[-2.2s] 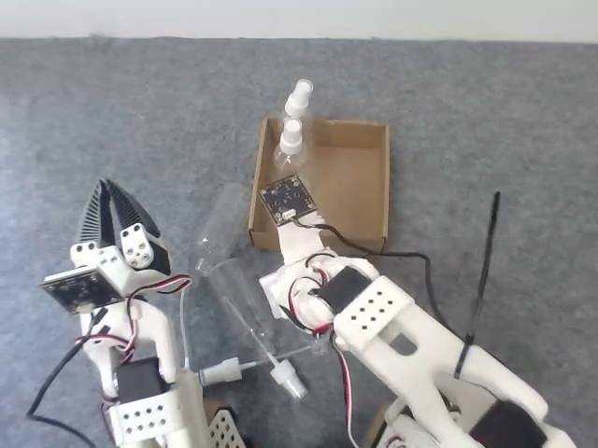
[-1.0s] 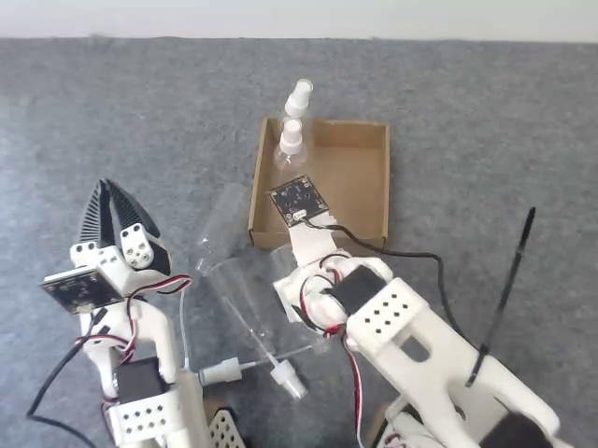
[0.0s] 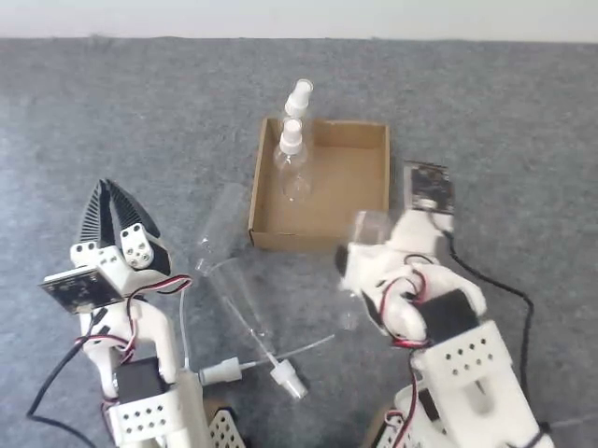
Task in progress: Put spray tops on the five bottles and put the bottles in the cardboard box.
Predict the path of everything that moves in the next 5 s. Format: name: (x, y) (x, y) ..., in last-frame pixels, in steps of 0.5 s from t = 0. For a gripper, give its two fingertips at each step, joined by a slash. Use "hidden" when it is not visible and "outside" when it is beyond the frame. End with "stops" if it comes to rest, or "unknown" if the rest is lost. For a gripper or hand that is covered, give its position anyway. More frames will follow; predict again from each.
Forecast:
clear plastic bottle: (362, 267) (391, 259) (419, 256) (431, 270) (434, 277) (434, 278) (434, 278) (436, 280) (437, 284) (437, 289) (437, 290)
right gripper: (340, 248)/(384, 257) (374, 238)/(412, 260) (407, 233)/(438, 267) (420, 247)/(446, 281) (423, 253)/(449, 287) (423, 253)/(449, 287) (423, 254)/(449, 287) (423, 254)/(452, 293) (422, 253)/(457, 300) (423, 249)/(462, 304) (429, 253)/(473, 302)

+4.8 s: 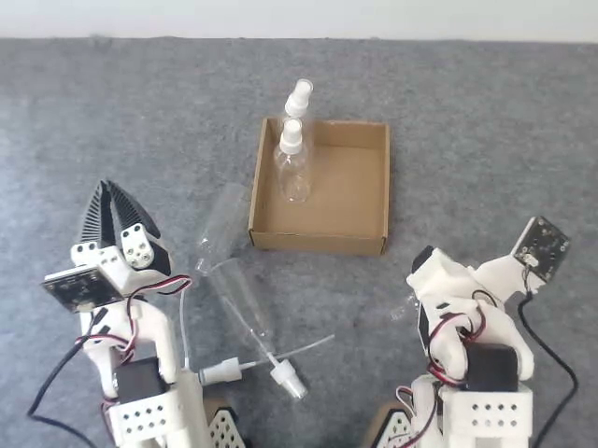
right gripper: (428, 247)/(466, 302) (431, 267)/(487, 301) (431, 281)/(495, 295) (434, 293)/(491, 286) (439, 305)/(485, 276) (444, 317)/(479, 266) (434, 320)/(455, 254) (424, 322)/(438, 251) (425, 320)/(441, 257) (429, 316)/(452, 266) (422, 304)/(452, 273)

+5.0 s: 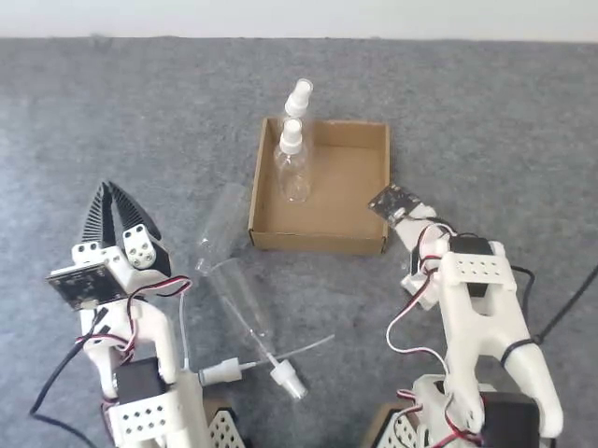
clear plastic bottle: (439, 289) (434, 290) (430, 292) (429, 293) (430, 294) (428, 293) (415, 291) (393, 280) (383, 270) (378, 264) (375, 261)
left gripper: (104, 181)/(108, 181) (104, 181)/(108, 181) (104, 181)/(108, 181) (104, 181)/(108, 181) (104, 181)/(108, 181) (104, 181)/(108, 181) (104, 181)/(108, 181) (104, 181)/(108, 181) (104, 181)/(108, 181) (104, 181)/(108, 181) (129, 191)/(143, 190)
right gripper: (422, 304)/(452, 273) (420, 307)/(446, 273) (418, 310)/(439, 273) (417, 313)/(437, 274) (418, 314)/(437, 275) (410, 310)/(437, 276) (387, 300)/(426, 273) (358, 276)/(404, 257) (348, 260)/(394, 246) (346, 254)/(390, 240) (344, 251)/(387, 238)

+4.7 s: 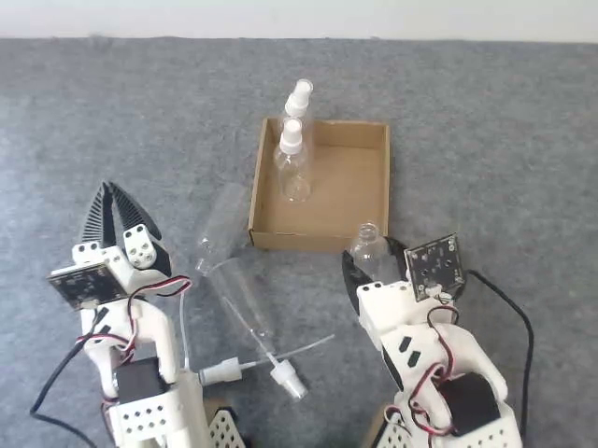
clear plastic bottle: (377, 261) (375, 261) (391, 252) (419, 239) (431, 236) (445, 234) (456, 232) (462, 232) stops
left gripper: (104, 181)/(108, 181) (146, 197)/(166, 196) (183, 215)/(208, 218) (216, 235)/(239, 246) (229, 244)/(249, 261) (231, 257)/(245, 283) (246, 292)/(250, 323) (272, 338)/(264, 371) (273, 347)/(263, 377) (282, 360)/(272, 388) (289, 372)/(280, 391)
right gripper: (345, 251)/(389, 238) (343, 250)/(387, 237) (362, 240)/(405, 232) (394, 223)/(438, 223) (408, 218)/(451, 222) (423, 214)/(464, 222) (436, 211)/(476, 223) (444, 211)/(484, 224) stops

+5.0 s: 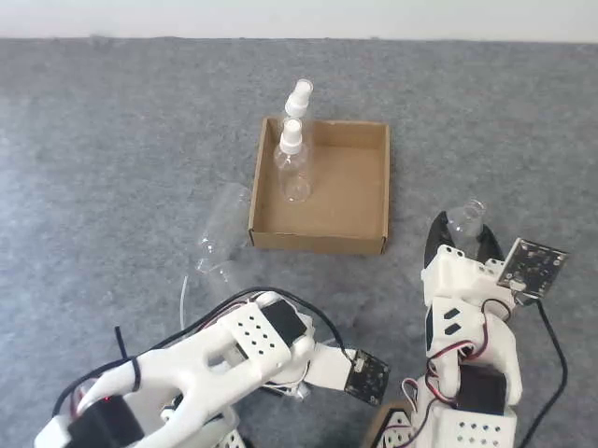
white spray top with tube: (277, 367) (284, 347) (293, 328) (304, 307) (319, 285) (335, 257) (351, 217) (326, 195) (300, 174) (270, 169) (234, 190)
clear plastic bottle: (236, 301) (204, 325) (192, 334) stops
left gripper: (289, 372)/(280, 391) (293, 346)/(289, 363) (301, 321)/(300, 338) (311, 298)/(314, 314) (324, 274)/(331, 291) (338, 244)/(348, 260) (351, 202)/(364, 219) (319, 183)/(340, 200) (287, 164)/(316, 181) (253, 161)/(289, 178) (214, 185)/(256, 199)

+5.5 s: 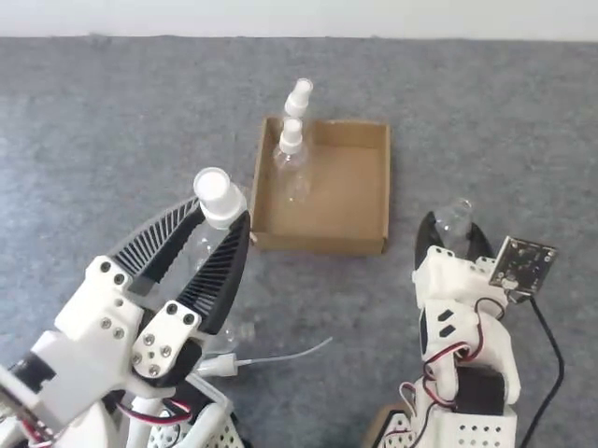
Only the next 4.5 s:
clear plastic bottle: (452, 232) (421, 236) (371, 248) (357, 247) (342, 246) (328, 245) stops
white spray top with tube: (223, 202) (219, 199) (241, 186) (256, 181) (271, 176) (286, 172) (283, 173) (277, 170) (277, 168) (300, 181)
left gripper: (203, 198)/(248, 211) (195, 195)/(245, 207) (220, 180)/(263, 190) (236, 176)/(277, 186) (253, 172)/(291, 181) (269, 168)/(305, 176) (265, 168)/(302, 177) (259, 165)/(295, 174) (258, 162)/(295, 171) (283, 174)/(318, 185)
right gripper: (431, 211)/(472, 222) (397, 219)/(439, 224) (340, 241)/(384, 227) (325, 240)/(367, 220) (310, 240)/(349, 214) (295, 239)/(332, 207) stops

